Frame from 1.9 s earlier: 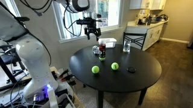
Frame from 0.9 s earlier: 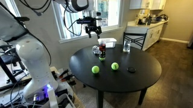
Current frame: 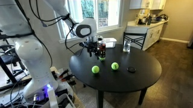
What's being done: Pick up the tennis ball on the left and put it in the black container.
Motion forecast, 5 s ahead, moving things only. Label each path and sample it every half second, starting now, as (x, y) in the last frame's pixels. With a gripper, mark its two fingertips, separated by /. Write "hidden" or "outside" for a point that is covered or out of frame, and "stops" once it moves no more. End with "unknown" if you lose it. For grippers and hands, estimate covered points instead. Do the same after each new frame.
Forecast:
yellow-green tennis ball: (95, 70) (95, 70) (95, 70) (95, 70) (95, 70) (96, 69) (97, 69) (97, 67) (98, 55) (101, 46) (101, 43)
gripper: (98, 59)/(91, 57) (97, 66)/(90, 62) (98, 71)/(91, 67) (98, 71)/(92, 68) (99, 71)/(92, 68) (100, 71)/(93, 68) (100, 72)/(93, 69) (99, 71)/(95, 69) (101, 58)/(96, 57) (104, 48)/(99, 48) (104, 40)/(99, 41)

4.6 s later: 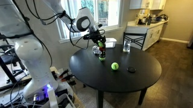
yellow-green tennis ball: (101, 44) (101, 43) (102, 42) (102, 41) (102, 40) (102, 40) (102, 42) (102, 43) hidden hidden hidden
gripper: (104, 46)/(99, 46) (103, 40)/(98, 40) (104, 42)/(99, 42) (105, 43)/(100, 43) (106, 41)/(102, 41) (105, 42)/(101, 42) (106, 44)/(100, 43) (106, 44)/(100, 43) (106, 42)/(99, 40) (105, 36)/(98, 35) (104, 39)/(97, 38)

